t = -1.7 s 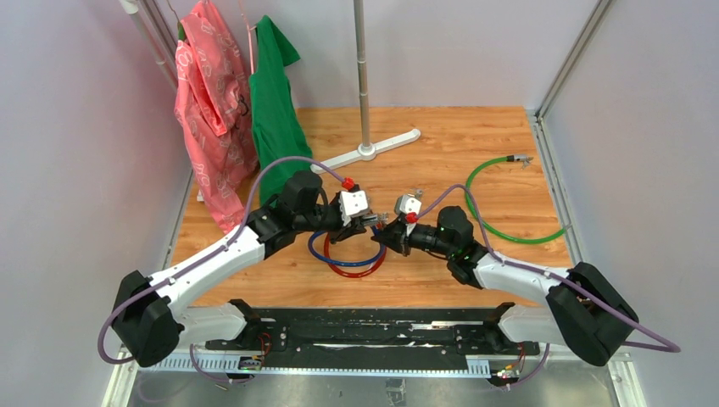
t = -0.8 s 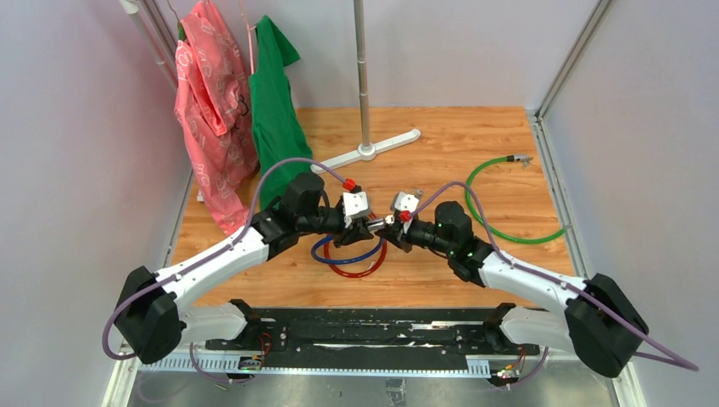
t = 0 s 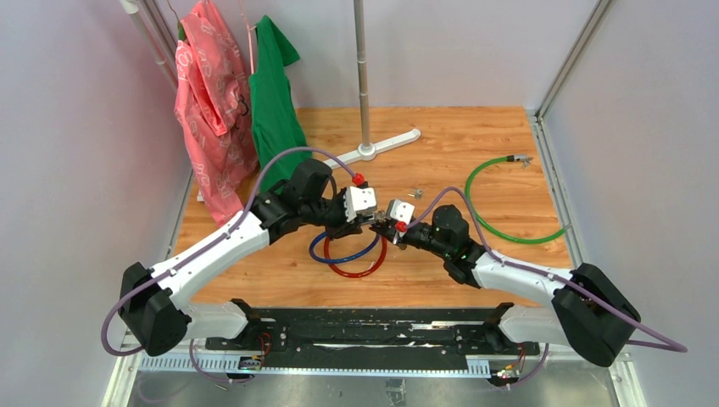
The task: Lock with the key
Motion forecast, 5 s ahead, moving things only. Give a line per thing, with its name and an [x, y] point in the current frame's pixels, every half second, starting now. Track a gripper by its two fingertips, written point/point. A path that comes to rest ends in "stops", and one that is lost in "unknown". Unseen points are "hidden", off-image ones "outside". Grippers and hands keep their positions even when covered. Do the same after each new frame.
small silver keys: [380, 219] [384, 226] [389, 233] [388, 233] [386, 233] [387, 233] [388, 231] [389, 227] [389, 225] [389, 226] [390, 232]
robot's left gripper: [361, 223]/[363, 230] [353, 217]/[354, 224] [377, 243]/[377, 249] [379, 238]/[379, 248] [372, 224]/[372, 254] [369, 218]/[370, 251] [365, 209]/[367, 243] [369, 211]/[373, 232] [372, 216]/[375, 232] [375, 225]/[377, 230] [377, 235]/[378, 240]
robot's right gripper: [368, 226]/[369, 223] [358, 220]/[359, 217] [381, 248]/[382, 245] [382, 247]/[383, 244] [380, 244]/[381, 242] [378, 243]/[379, 240] [379, 240]/[380, 237] [379, 237]/[380, 234] [380, 237]/[381, 235] [381, 238]/[382, 235] [382, 246]/[383, 243]

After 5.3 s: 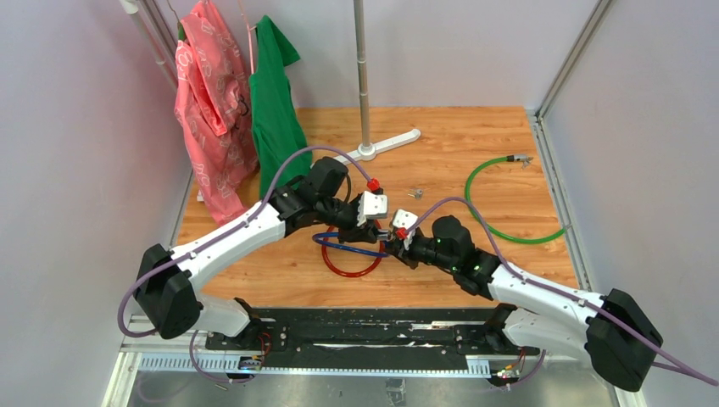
robot's right gripper: [383, 246]/[384, 243] [379, 240]/[380, 238] [375, 238]/[378, 231] [379, 251]/[390, 227] [392, 263]/[402, 237] [404, 236]/[413, 234] [396, 242]/[400, 241] [396, 245]/[396, 245] [397, 239]/[397, 239] [394, 240]/[394, 240] [409, 246]/[405, 227]

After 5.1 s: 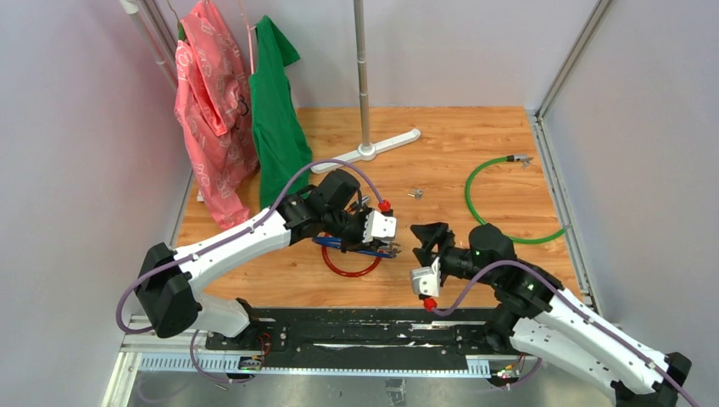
robot's right gripper: [412, 249]/[409, 228] [396, 244]/[410, 226] [403, 234]/[413, 239] [391, 244]/[401, 250] [390, 246]/[399, 250] [392, 243]/[397, 245] [393, 245]/[396, 244] [398, 241]/[399, 240] stops

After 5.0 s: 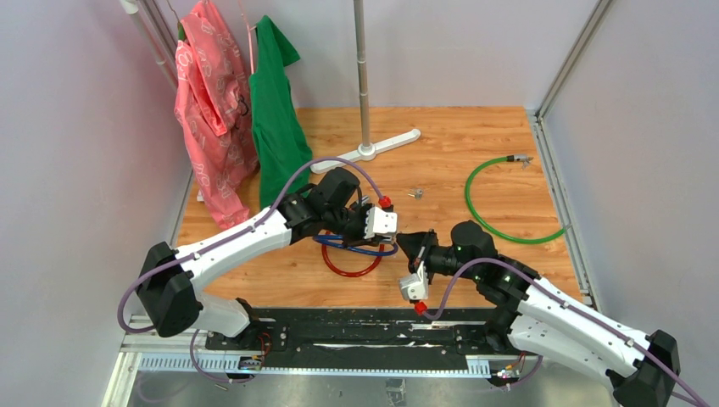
robot's right gripper: [397, 237]/[397, 237] [410, 257]/[407, 230] [400, 254]/[407, 225] [396, 252]/[402, 236] [397, 248]/[398, 243] [398, 250]/[398, 243] [396, 244]/[395, 239] [404, 256]/[400, 237] [407, 246]/[428, 220] [395, 246]/[415, 235] [393, 253]/[411, 231]

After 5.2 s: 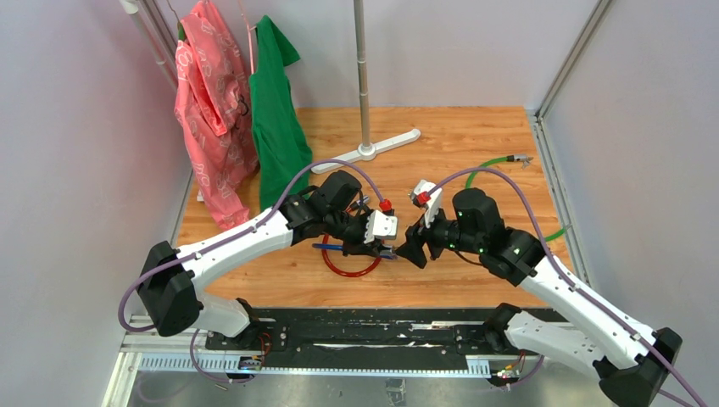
red cable lock: [353, 243] [353, 243] [353, 243] [353, 243] [353, 243] [353, 243] [353, 243] [353, 242] [351, 226] [349, 217] [349, 217]
small silver keys: [395, 252] [395, 252] [395, 252] [395, 251] [395, 251] [397, 251] [402, 252] [414, 256] [419, 244] [415, 230] [411, 222]
robot's left gripper: [379, 248]/[379, 253] [379, 248]/[378, 253] [379, 248]/[379, 253] [379, 248]/[379, 253] [379, 248]/[379, 253] [381, 247]/[380, 253] [385, 248]/[384, 254] [382, 250]/[381, 255] [364, 256]/[364, 262] stops
robot's right gripper: [396, 250]/[409, 230] [396, 255]/[398, 246] [400, 251]/[403, 242] [396, 248]/[398, 242] [395, 246]/[395, 246] [398, 247]/[398, 247] [404, 248]/[404, 248] [410, 250]/[410, 250] [418, 248]/[418, 248] [423, 207]/[423, 207] [416, 198]/[422, 195]

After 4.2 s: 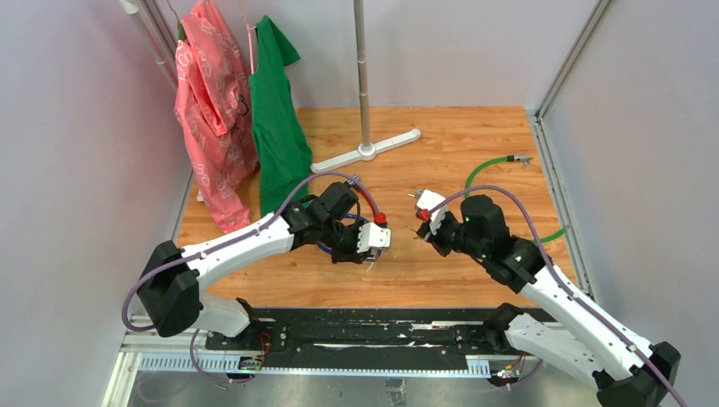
small silver keys: [417, 235] [413, 227] [410, 219] [409, 214] [413, 214] [415, 214] [415, 214] [415, 214] [415, 214] [415, 214] hidden
green cable lock: [508, 202] [508, 202] [508, 202] [508, 202] [508, 202] [508, 202] [508, 202] [508, 203] [497, 221] [465, 232] [442, 234]
robot's left gripper: [363, 255]/[362, 261] [363, 256]/[362, 261] [363, 254]/[363, 260] [363, 254]/[363, 259] [361, 244]/[357, 277] [344, 219]/[359, 248] [315, 234]/[341, 249] [315, 223]/[341, 234] [315, 221]/[341, 231] [329, 226]/[350, 237] [378, 222]/[397, 239]
robot's right gripper: [418, 231]/[418, 231] [422, 194]/[422, 194] [415, 205]/[428, 197] [398, 208]/[409, 200] [401, 210]/[413, 202] [431, 204]/[446, 201] [461, 202]/[478, 203] [470, 213]/[474, 213] [462, 209]/[462, 209] [423, 214]/[424, 214] [406, 217]/[406, 217]

